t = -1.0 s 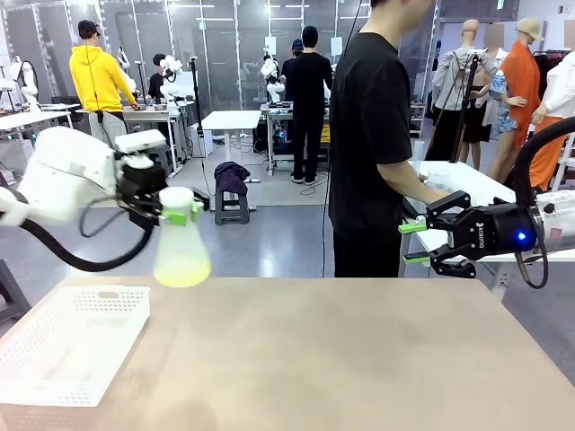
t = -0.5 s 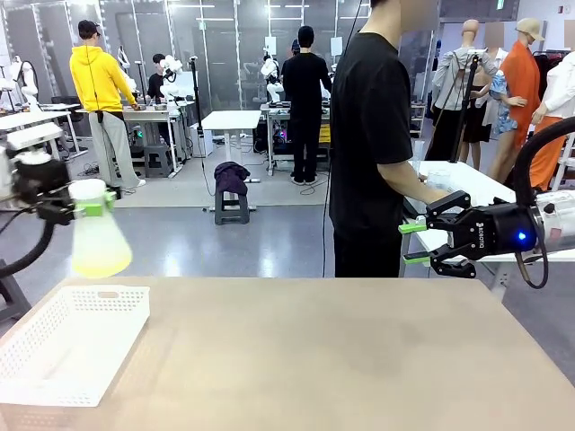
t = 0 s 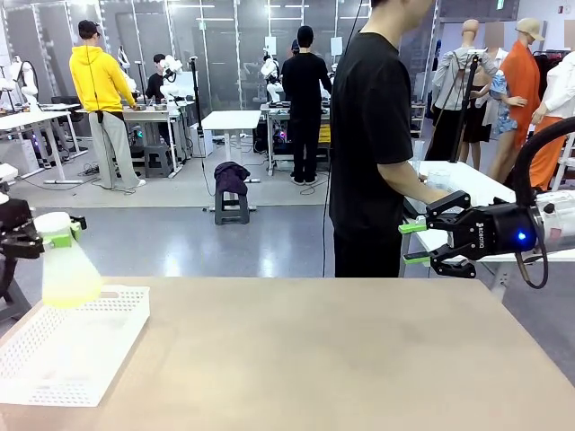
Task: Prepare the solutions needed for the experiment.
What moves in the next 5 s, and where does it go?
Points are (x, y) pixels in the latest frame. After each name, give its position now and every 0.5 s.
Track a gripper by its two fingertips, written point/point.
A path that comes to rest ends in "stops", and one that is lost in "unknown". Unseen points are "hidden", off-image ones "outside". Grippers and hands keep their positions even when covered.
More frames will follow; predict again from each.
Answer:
conical flask with yellow liquid: (68, 262) (75, 287) (83, 308) (86, 315) (88, 319) stops
robot's left gripper: (78, 243)/(86, 237) (86, 271)/(93, 264) (92, 291)/(99, 284) (96, 302)/(103, 295) (90, 311)/(106, 294) (78, 318)/(105, 292) (73, 320)/(100, 292) (74, 320)/(101, 293) (61, 318)/(87, 291) (28, 315)/(55, 293) (8, 292)/(46, 295)

